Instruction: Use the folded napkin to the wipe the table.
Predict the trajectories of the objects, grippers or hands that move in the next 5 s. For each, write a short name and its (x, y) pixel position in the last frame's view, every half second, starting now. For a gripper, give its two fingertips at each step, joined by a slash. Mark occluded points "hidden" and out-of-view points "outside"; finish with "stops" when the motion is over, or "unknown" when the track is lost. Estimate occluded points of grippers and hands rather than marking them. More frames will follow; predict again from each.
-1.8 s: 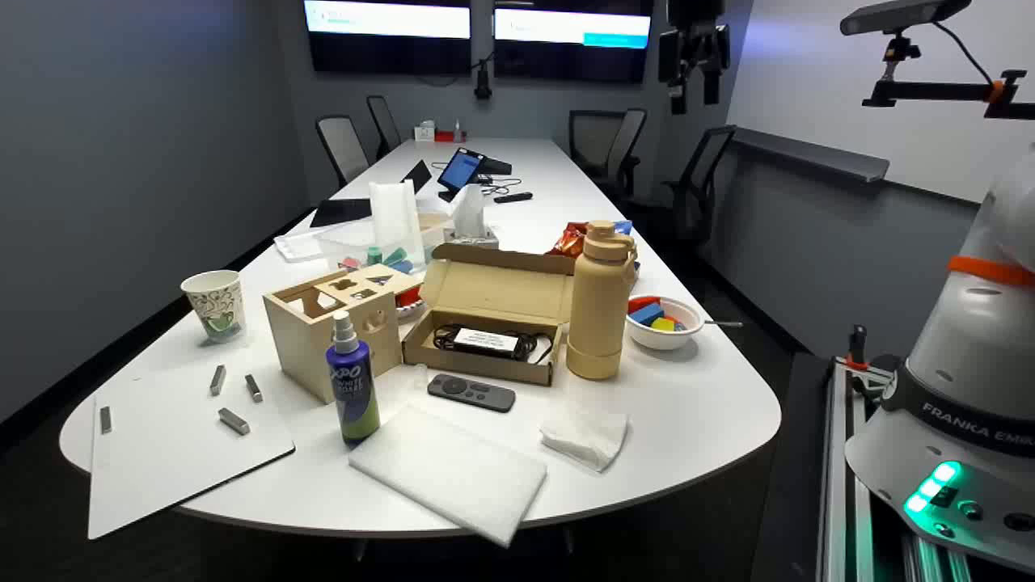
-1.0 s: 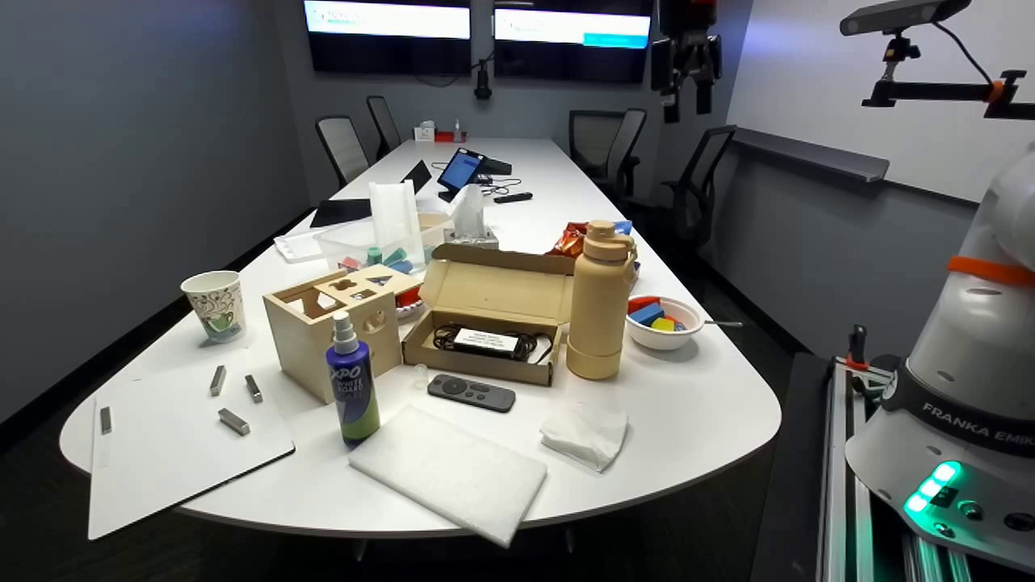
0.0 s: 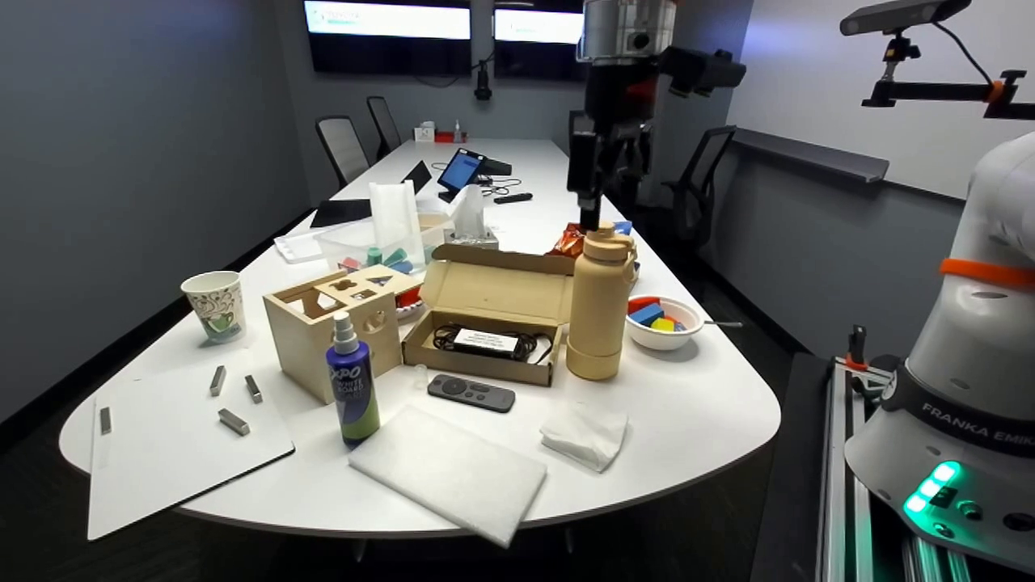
white folded napkin: (584, 435) (584, 435) (584, 435) (584, 435) (584, 435) (585, 437) (586, 437) (587, 436) (600, 429) (622, 424) (632, 427)
gripper: (625, 212)/(592, 229) (586, 283)/(550, 305) (589, 344)/(556, 373) (593, 385)/(561, 418) (590, 405)/(557, 438) (589, 420)/(561, 447) (578, 436)/(570, 444) (573, 438)/(572, 439) (582, 430)/(581, 431) (612, 420)/(611, 421) (622, 422)/(621, 423)

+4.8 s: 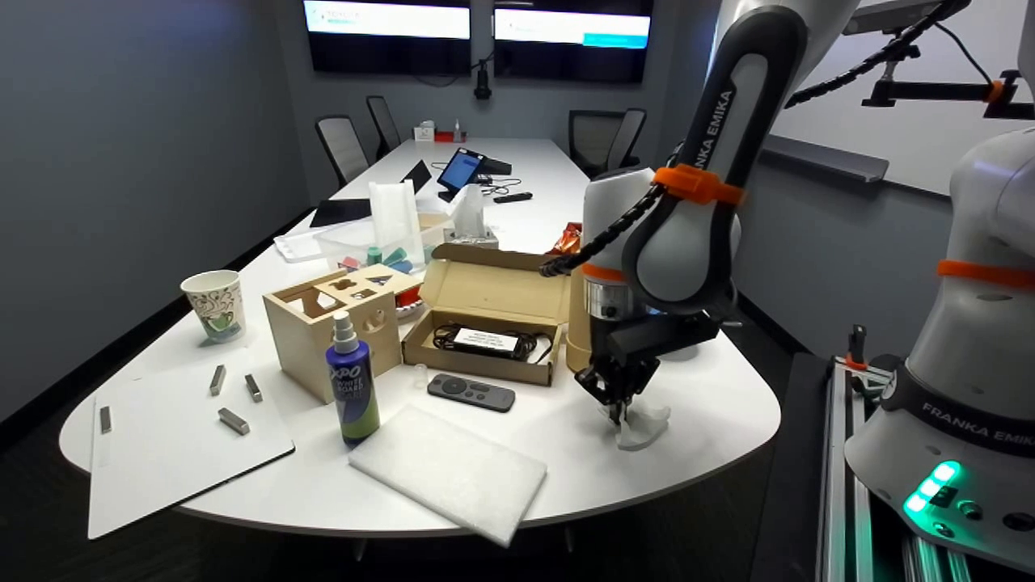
white folded napkin: (637, 422) (624, 433) (611, 445) (573, 438) (551, 406) (576, 421) (603, 436) (586, 453) (570, 430) (570, 420) (586, 433)
gripper: (619, 420)/(618, 421) (627, 434)/(626, 434) (604, 444)/(603, 445) (560, 427)/(560, 427) (541, 402)/(540, 403) (569, 417)/(569, 418) (595, 438)/(594, 439) (577, 458)/(577, 459) (553, 425)/(552, 425) (559, 417)/(558, 417) (583, 432)/(582, 433)

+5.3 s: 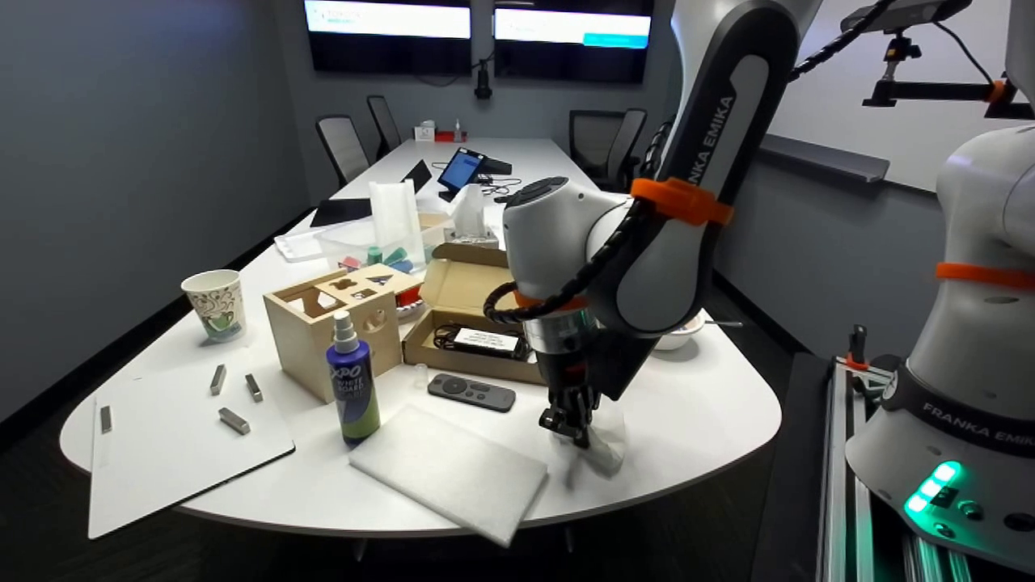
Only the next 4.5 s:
white folded napkin: (593, 441) (577, 447) (560, 427) (575, 425) (584, 453) (602, 463) (658, 432) stops
gripper: (583, 442)/(583, 443) (570, 452)/(570, 452) (551, 425)/(550, 426) (564, 423)/(564, 424) (575, 450)/(575, 451) (591, 456)/(590, 457) (650, 423)/(649, 424) (667, 394)/(657, 402) (681, 372)/(644, 401) (652, 352)/(607, 386)

